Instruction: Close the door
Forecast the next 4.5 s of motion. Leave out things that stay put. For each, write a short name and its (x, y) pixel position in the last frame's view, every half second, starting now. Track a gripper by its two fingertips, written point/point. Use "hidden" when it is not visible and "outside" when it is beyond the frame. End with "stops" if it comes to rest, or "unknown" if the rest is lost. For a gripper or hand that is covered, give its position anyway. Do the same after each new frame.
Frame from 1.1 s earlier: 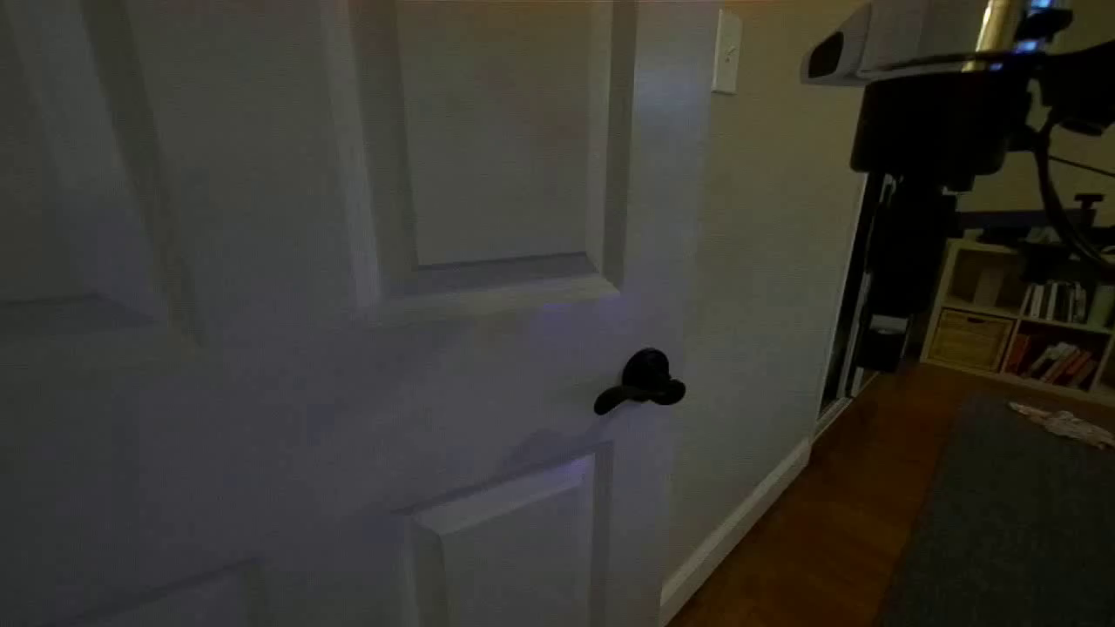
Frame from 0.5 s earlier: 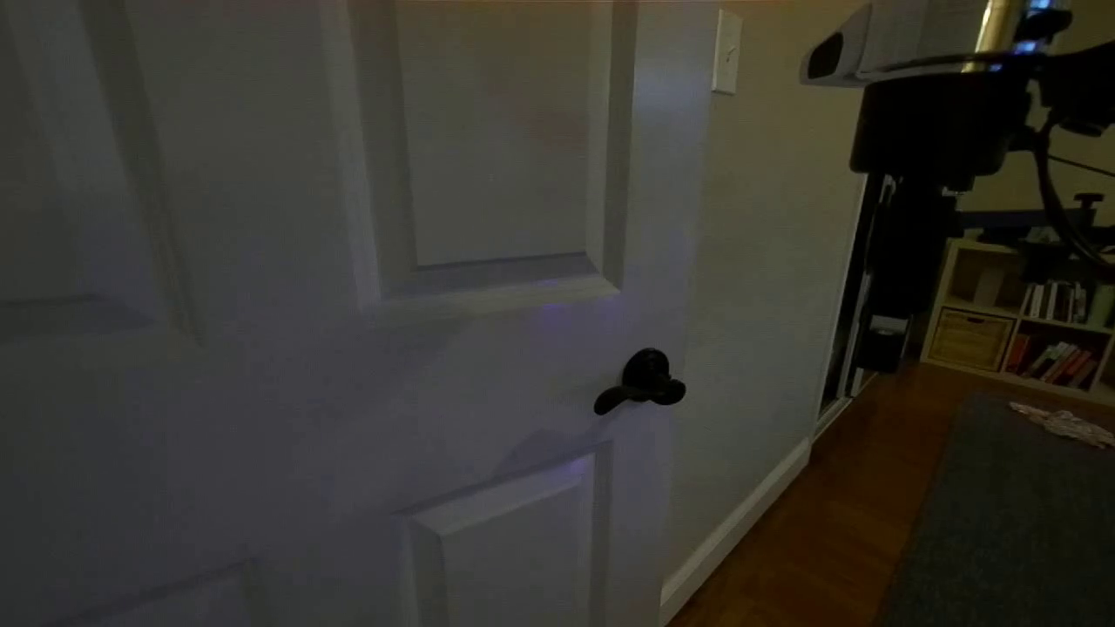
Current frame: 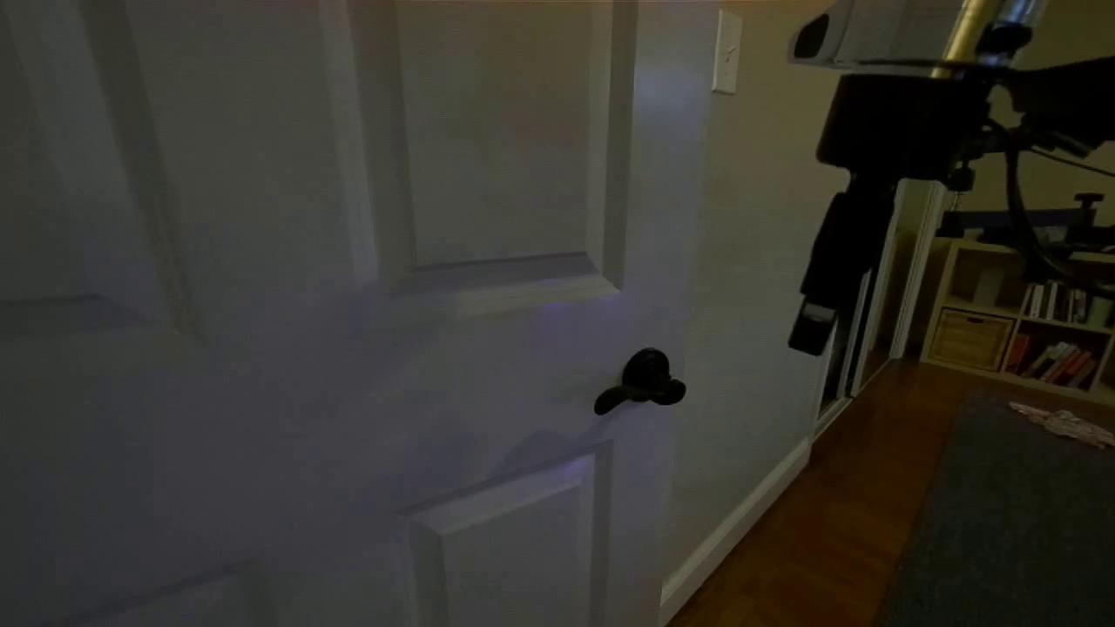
white paneled door: (345, 308) (345, 308) (345, 308) (340, 308) (325, 308) (310, 309) (301, 310) (295, 310) stops
gripper: (823, 305)/(807, 347) (745, 291)/(720, 315) (704, 268)/(697, 272) (675, 255)/(672, 257) (642, 244)/(639, 246) (610, 234)/(608, 235) (587, 229)/(584, 230) (568, 235)/(565, 236) (560, 234)/(557, 235) (558, 259)/(554, 262)

